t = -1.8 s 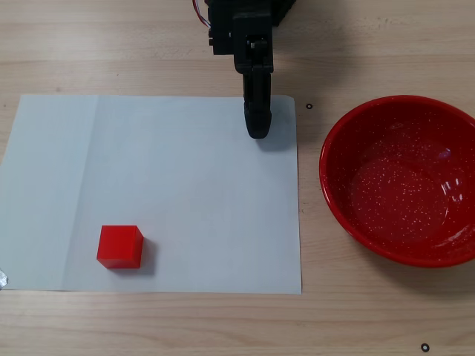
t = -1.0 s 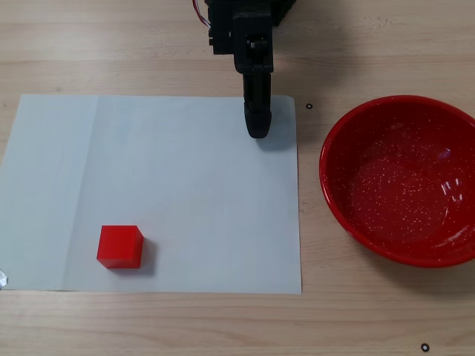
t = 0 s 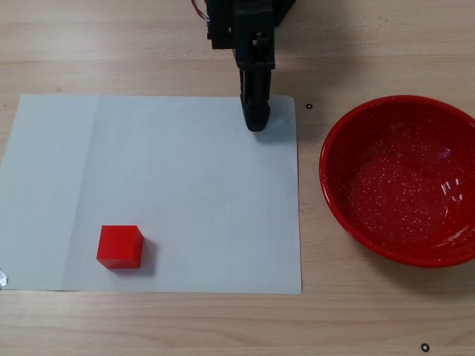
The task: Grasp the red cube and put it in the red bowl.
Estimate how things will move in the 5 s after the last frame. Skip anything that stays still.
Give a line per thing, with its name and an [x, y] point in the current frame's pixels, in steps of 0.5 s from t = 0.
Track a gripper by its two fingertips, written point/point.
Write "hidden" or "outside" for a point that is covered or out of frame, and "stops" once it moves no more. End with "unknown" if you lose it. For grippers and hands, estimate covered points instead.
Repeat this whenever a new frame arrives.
black robot gripper: [255, 125]/[256, 130] [242, 108]/[243, 113] [220, 105]/[220, 110] [186, 123]/[185, 130] [158, 139]/[155, 154] [141, 154]/[134, 183] [130, 172]/[122, 212] [121, 182]/[105, 249] [120, 195]/[102, 272] [122, 208]/[103, 289] [124, 216]/[107, 296]

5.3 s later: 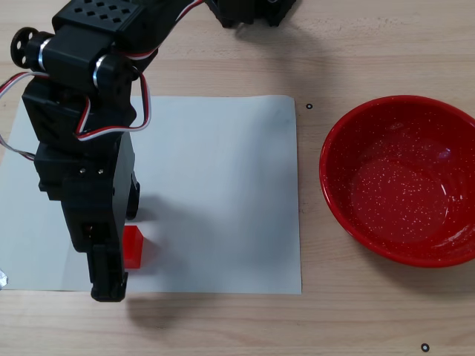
red cube: [120, 247] [120, 247] [127, 237] [134, 226] [140, 216] [164, 185] [262, 164] [377, 146] [418, 132] [432, 205] [432, 205]
black robot gripper: [125, 217]/[109, 297] [125, 222]/[109, 294] [131, 213]/[119, 279] [138, 204]/[129, 264] [145, 196]/[139, 248] [167, 169]/[166, 218] [256, 151]/[274, 194] [361, 136]/[402, 172] [401, 124]/[444, 156] [401, 126]/[445, 155] [351, 135]/[375, 155]

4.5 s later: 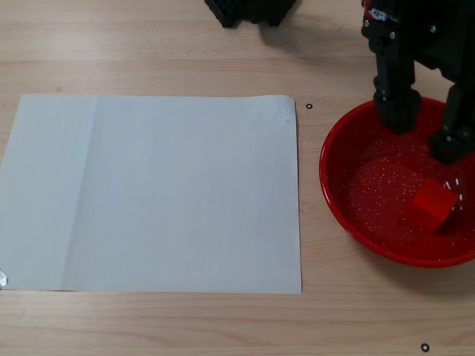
black robot gripper: [401, 126]/[445, 155] [351, 135]/[375, 155] [301, 145]/[305, 154] [256, 156]/[258, 164] [248, 152]/[249, 159] [263, 161]/[265, 168] [262, 171]/[264, 177] [253, 169]/[254, 175] [250, 151]/[252, 156] [253, 139]/[255, 144] [258, 136]/[260, 141]

